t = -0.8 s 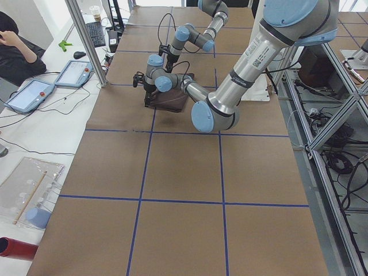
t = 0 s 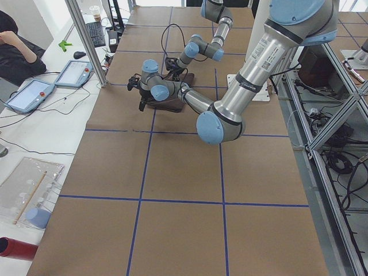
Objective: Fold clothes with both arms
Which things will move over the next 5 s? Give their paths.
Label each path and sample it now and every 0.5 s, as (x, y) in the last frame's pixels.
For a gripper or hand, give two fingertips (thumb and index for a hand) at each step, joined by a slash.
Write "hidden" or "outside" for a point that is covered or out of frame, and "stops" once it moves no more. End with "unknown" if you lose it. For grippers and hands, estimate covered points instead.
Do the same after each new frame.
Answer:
person's hand: (1, 34)/(0, 39) (1, 33)/(0, 38) (2, 33)/(0, 37) (2, 33)/(0, 37) (2, 36)/(0, 40) (2, 38)/(1, 43) (2, 37)/(1, 39) (3, 34)/(1, 32) (3, 31)/(1, 26) stops
robot's left gripper: (142, 111)/(146, 100) (142, 111)/(146, 101) (142, 111)/(146, 101) (142, 111)/(146, 101) (142, 111)/(146, 100) (142, 110)/(146, 100) (143, 108)/(147, 97) (151, 108)/(155, 97) (147, 123)/(155, 111) (146, 157)/(155, 143) (156, 184)/(162, 166)
robot's right gripper: (171, 84)/(169, 75) (174, 87)/(172, 79) (173, 85)/(172, 81) (169, 80)/(169, 80) (159, 73)/(159, 73) (153, 74)/(152, 70) (148, 69)/(148, 61) (151, 47)/(149, 40) (163, 24)/(160, 17) (178, 14)/(177, 8) (187, 7)/(186, 2)

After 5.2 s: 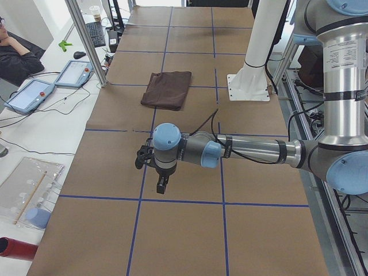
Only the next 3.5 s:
robot's left gripper: (163, 190)/(168, 171) (173, 205)/(179, 183) (174, 210)/(180, 189) (171, 208)/(178, 187) (170, 206)/(178, 185) (171, 205)/(178, 185) (171, 205)/(178, 185) (175, 208)/(181, 187)
robot's right gripper: (191, 7)/(189, 1) (196, 5)/(196, 0) (198, 3)/outside stops

